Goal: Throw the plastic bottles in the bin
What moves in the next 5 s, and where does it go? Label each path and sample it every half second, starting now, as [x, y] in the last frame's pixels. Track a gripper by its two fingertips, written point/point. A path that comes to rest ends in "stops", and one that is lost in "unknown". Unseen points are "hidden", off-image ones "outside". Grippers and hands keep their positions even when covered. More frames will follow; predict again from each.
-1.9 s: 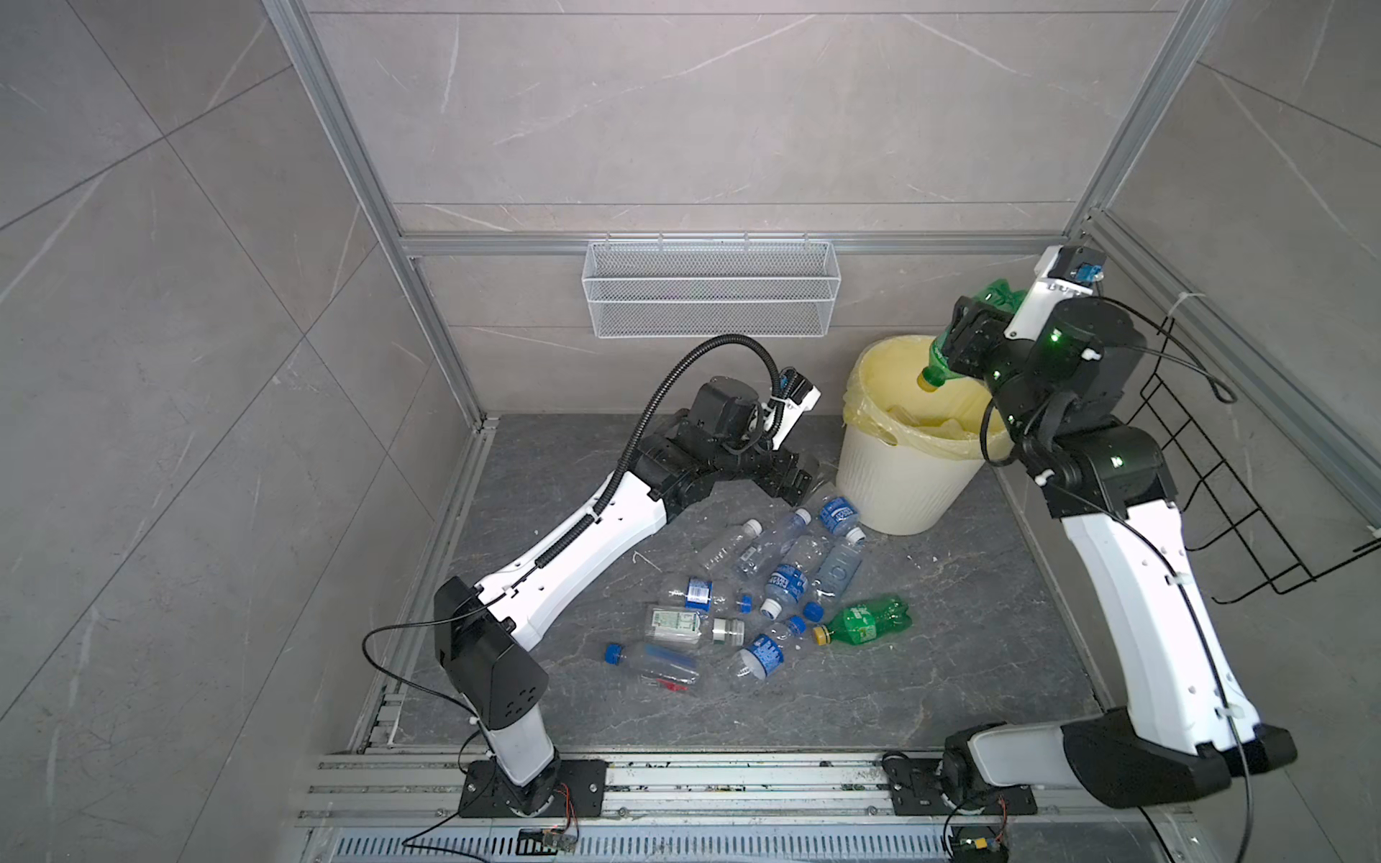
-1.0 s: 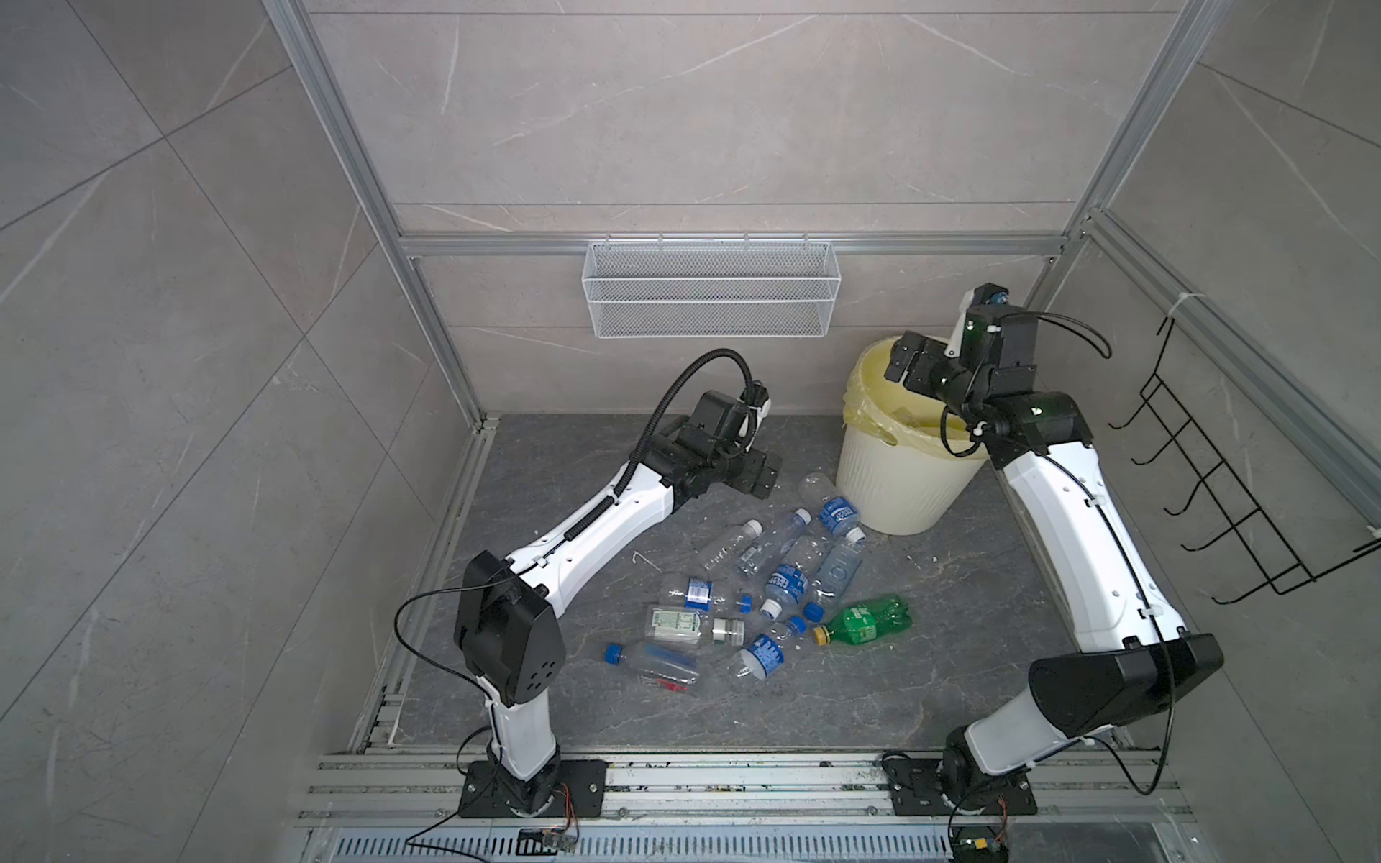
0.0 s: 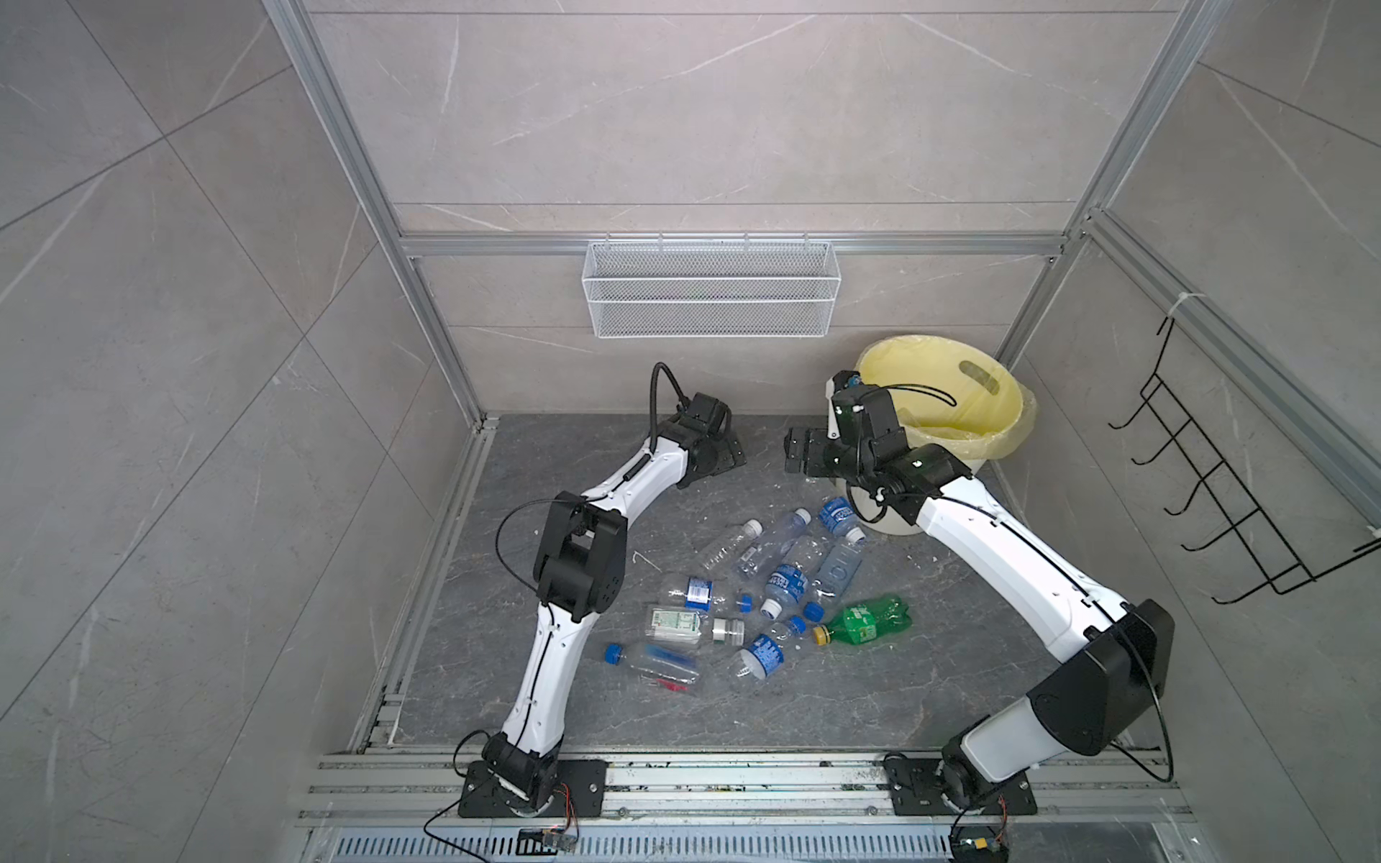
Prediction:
blue-label bottle with white cap: hidden hidden hidden hidden [707, 431] [705, 436] [704, 441] [720, 456] [735, 465] stops
robot's left gripper: [695, 474]/[737, 457] [707, 477]/[740, 457] [714, 465]/[741, 447] [722, 462]/[740, 448] [727, 462]/[737, 454] [714, 477]/[725, 470] [702, 475]/[716, 470] [706, 503]/[721, 502] [720, 507]/[735, 508] stops
robot's right gripper: [786, 442]/[842, 444] [789, 451]/[844, 452] [785, 460]/[840, 462] [785, 466]/[840, 468] [786, 468]/[841, 470] [783, 469]/[837, 473] [765, 466]/[815, 476] [734, 446]/[775, 465] [725, 442]/[760, 461] [720, 434]/[747, 450] [721, 435]/[744, 448]

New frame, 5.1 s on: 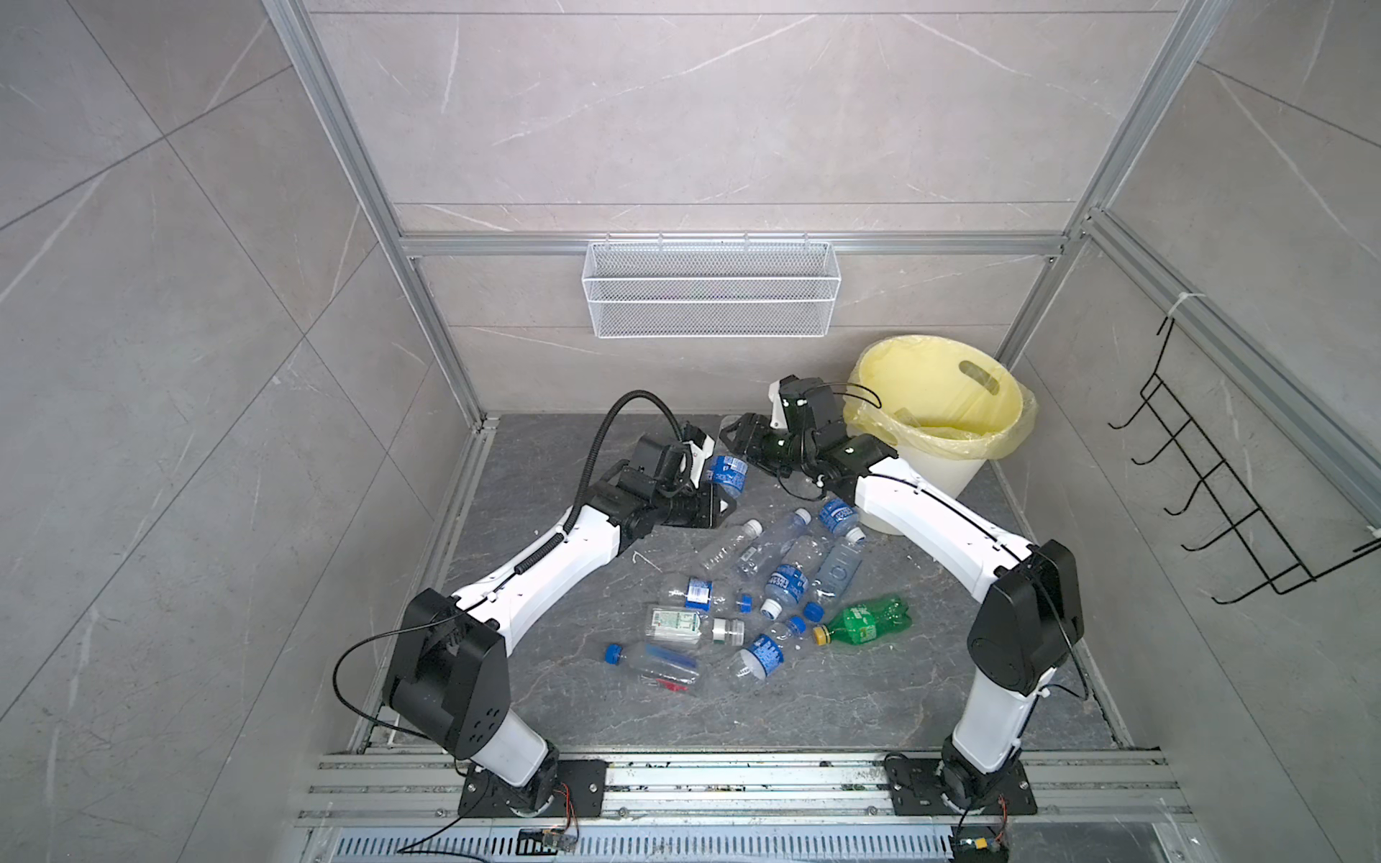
blue-label bottle with white cap: [732, 460] [747, 460] [811, 423] [958, 358] [930, 408] hidden hidden hidden hidden hidden hidden
robot's left gripper: [720, 507]/[735, 507] [709, 499]/[742, 502] [710, 482]/[759, 491] [797, 432]/[852, 466] [810, 439]/[860, 484] [780, 440]/[831, 479] [687, 483]/[743, 501] [637, 547]/[697, 539] [605, 633]/[654, 592] [620, 667]/[658, 616] [638, 670]/[675, 620]
robot's right gripper: [721, 435]/[744, 448] [737, 434]/[760, 444] [803, 387]/[832, 393] [957, 318]/[998, 326] [933, 338]/[994, 356] [945, 339]/[1012, 363] [834, 407]/[899, 413] [773, 489]/[831, 477] [770, 509]/[826, 498] stops

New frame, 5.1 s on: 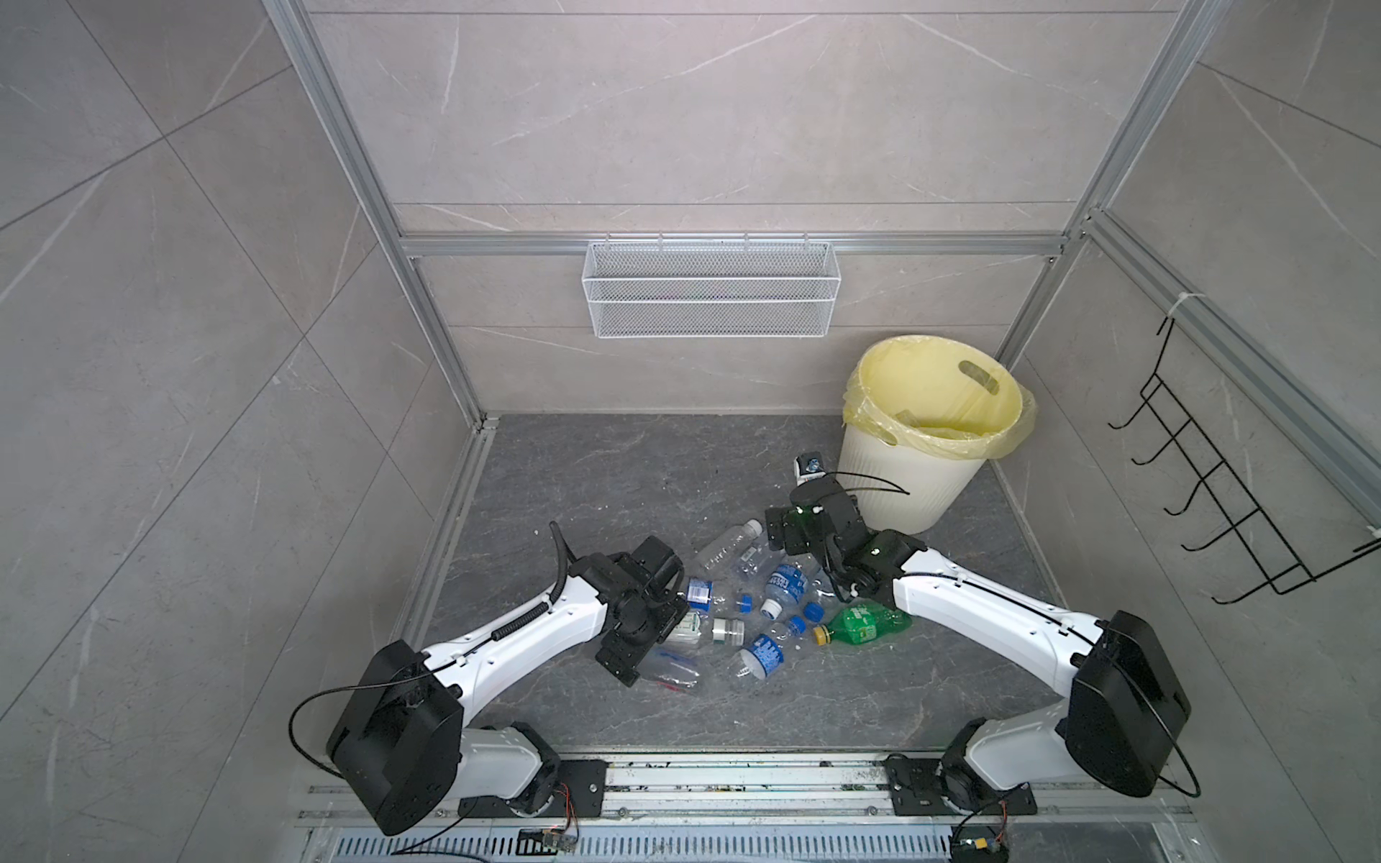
square blue-capped bottle with red mark: [656, 662] [664, 652] [673, 641] [679, 628] [678, 610] [676, 606] [674, 608] [668, 612] [662, 600] [657, 547] [674, 501]
clear bottle with white-green label: [693, 626] [698, 619] [703, 612] [708, 603] [708, 590] stops
small bottle with blue-white label: [708, 595] [712, 587] [715, 579] [719, 569] [720, 555] stops
clear bottle with white cap: [732, 546] [734, 541] [736, 537] [740, 530] [747, 518] stops
robot's left gripper: [637, 673]/[674, 623] [644, 676]/[681, 626] [654, 661]/[689, 612] [663, 636]/[697, 589] [661, 611]/[698, 570] [655, 610]/[690, 580] [655, 609]/[688, 586] [654, 617]/[679, 601] [655, 610]/[677, 601] [649, 542]/[668, 531] [668, 487]/[678, 470]
robot's right gripper: [772, 513]/[828, 503] [772, 512]/[828, 502] [771, 511]/[827, 502] [776, 509]/[832, 502] [778, 507]/[834, 500] [776, 509]/[832, 501] [775, 510]/[831, 503] [775, 511]/[831, 503] [774, 512]/[830, 504] [757, 512]/[811, 504] [717, 493]/[768, 490]

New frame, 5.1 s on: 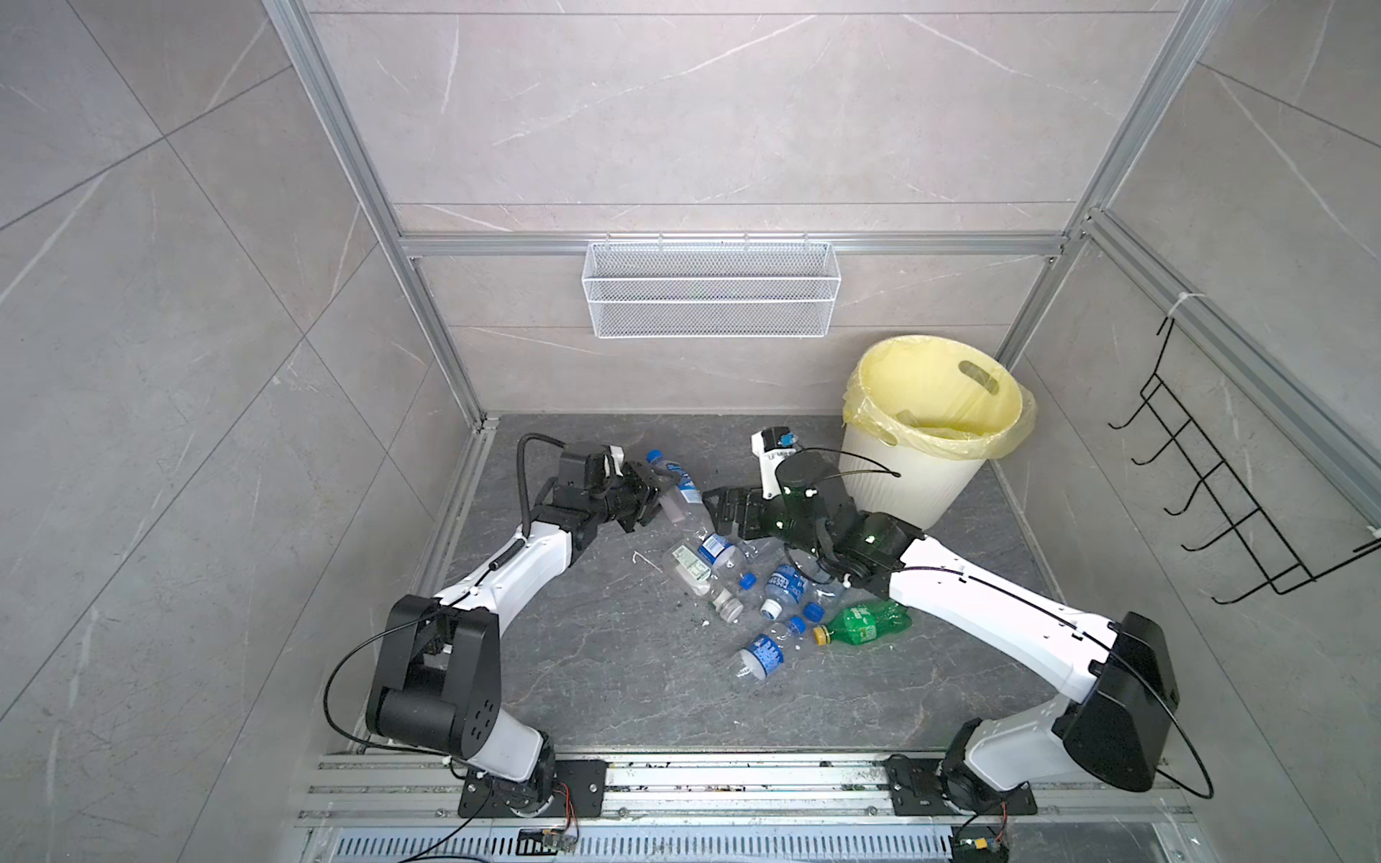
square blue-capped bottle with red mark: [678, 492] [680, 498] [680, 498] [680, 498] [689, 493] [713, 483] [776, 453] [911, 364] hidden hidden hidden
robot's left gripper: [671, 496]/[679, 478] [670, 502]/[678, 483] [672, 500]/[679, 480] [673, 500]/[680, 480] [671, 501]/[681, 471] [663, 501]/[678, 459] [675, 480]/[706, 452] [741, 440]/[792, 443] [745, 459]/[797, 471] [736, 470]/[789, 482] [723, 482]/[777, 487]
robot's right gripper: [704, 497]/[754, 492] [675, 512]/[723, 505] [675, 505]/[715, 502] [667, 511]/[703, 509] [672, 507]/[698, 506] [700, 502]/[727, 501] [756, 476]/[783, 476] [873, 379]/[910, 383] [913, 375]/[976, 391] [914, 389]/[980, 409] [861, 473]/[927, 479]

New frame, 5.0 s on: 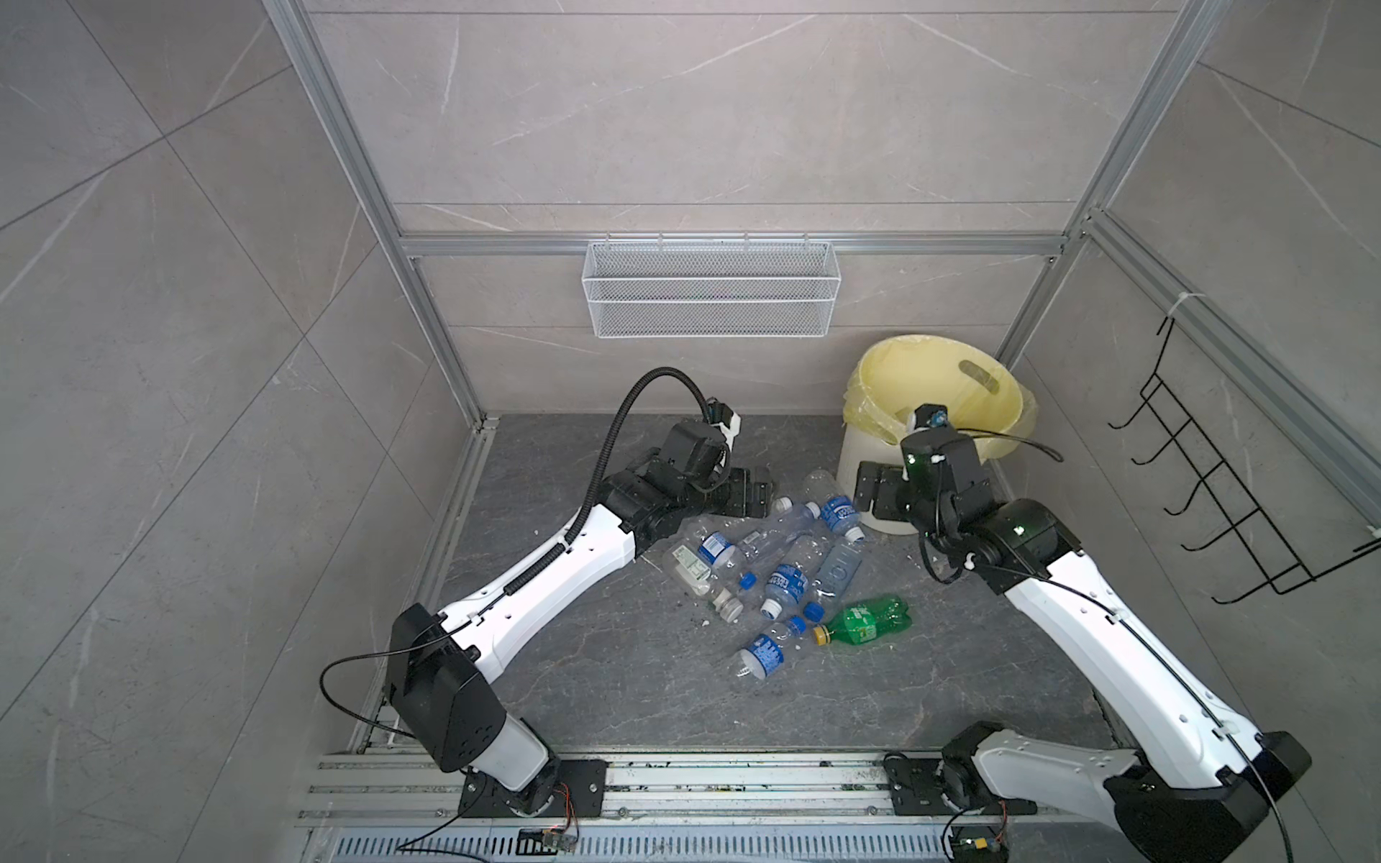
small bottle with blue-white label: [719, 552] [719, 552] [719, 552] [719, 550] [715, 542] [710, 533] [710, 533] [705, 526] [698, 518] stops
clear bottle with white cap: [749, 516] [749, 516] [749, 516] [749, 516] [744, 501] [740, 490] stops
slim clear bluish bottle: [777, 533] [777, 533] [777, 533] [777, 531] [769, 520] [764, 511] stops
blue-label bottle with white cap: [794, 574] [794, 574] [794, 574] [790, 572] [769, 565] [753, 561] [753, 558] [748, 553] stops
clear bluish bottle with blue cap: [835, 572] [835, 572] [835, 572] [824, 572] [809, 562] [798, 554] stops
blue-label bottle with blue cap: [770, 647] [770, 647] [770, 647] [770, 647] [772, 650] [775, 654] [771, 651] [756, 630] [744, 611] stops
green bottle with yellow cap: [865, 621] [865, 621] [865, 621] [852, 617] [833, 604] [820, 595] stops
robot's left gripper: [723, 482]/[777, 487] [701, 551]/[751, 544] [709, 561]/[757, 551] [704, 582]/[751, 572] [701, 586]/[749, 576] [683, 580]/[731, 567] [668, 575]/[713, 559] [659, 580]/[703, 561] [656, 581]/[700, 561] [655, 593]/[700, 573] [658, 570]/[703, 551]
robot's right gripper: [861, 473]/[927, 479] [855, 581]/[916, 591] [844, 607]/[901, 624] [816, 600]/[869, 617] [785, 578]/[837, 593] [761, 601]/[815, 608] [749, 641]/[796, 636] [737, 626]/[766, 622] [720, 589]/[761, 586] [731, 571]/[786, 567] [744, 582]/[799, 578]

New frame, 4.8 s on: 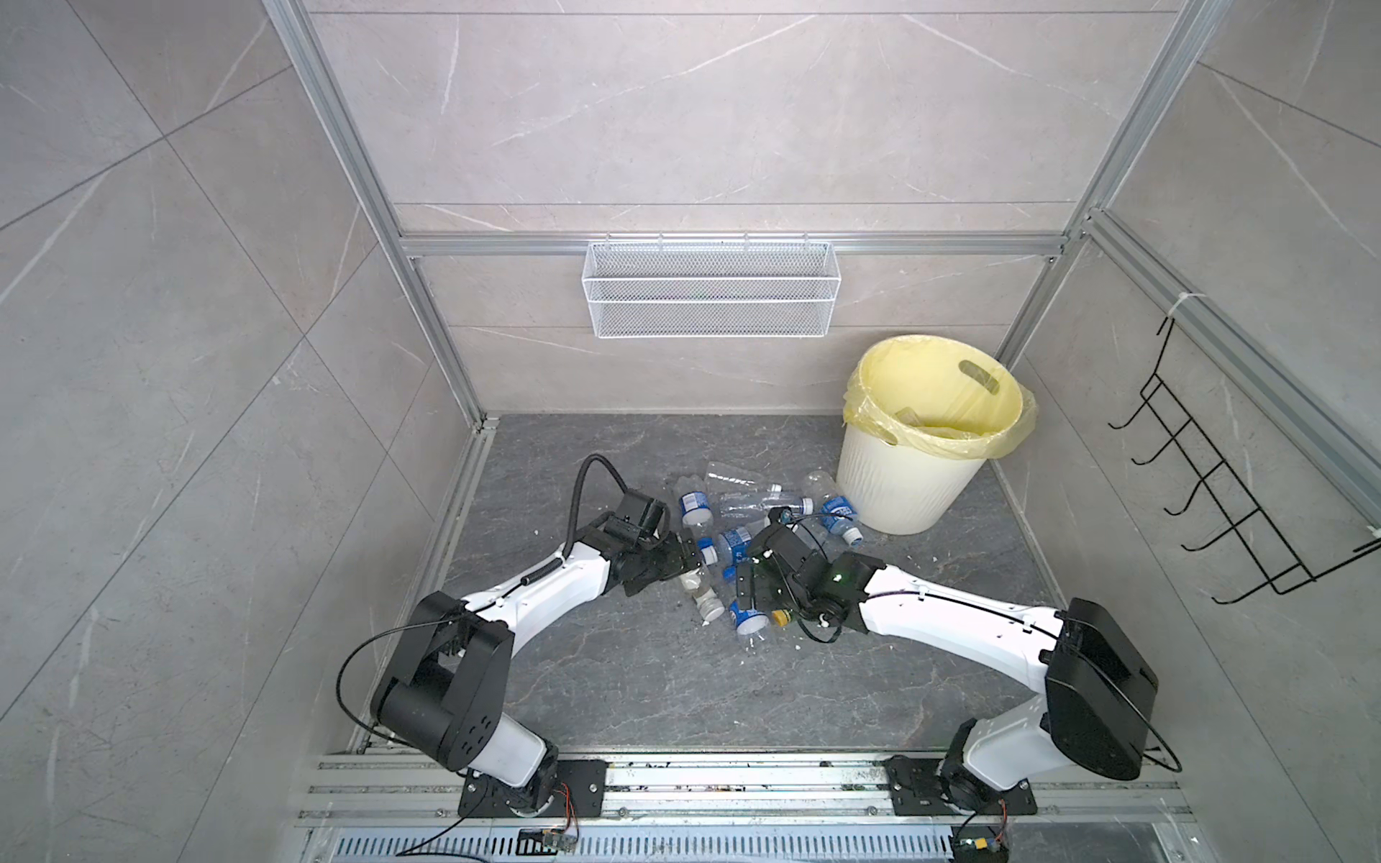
clear bottle with white-green label: [690, 580] [689, 580] [684, 580] [682, 577] [695, 558] [708, 544] [722, 531] [829, 445] [962, 333] hidden hidden
robot's left gripper: [654, 576]/[701, 556] [658, 571]/[700, 554] [659, 571]/[688, 559] [669, 557]/[694, 544] [684, 538]/[706, 524] [690, 530]/[710, 514] [680, 529]/[717, 501] [687, 506]/[728, 485] [769, 483]/[818, 491] [757, 500]/[808, 508] [744, 503]/[796, 510]
robot's right gripper: [739, 581]/[794, 577] [751, 582]/[805, 579] [752, 582]/[805, 579] [726, 578]/[775, 575] [707, 574]/[745, 572] [694, 577]/[722, 576] [709, 573]/[730, 570] [781, 503]/[807, 502] [924, 383]/[958, 389] [910, 386]/[974, 405] [903, 406]/[965, 424]

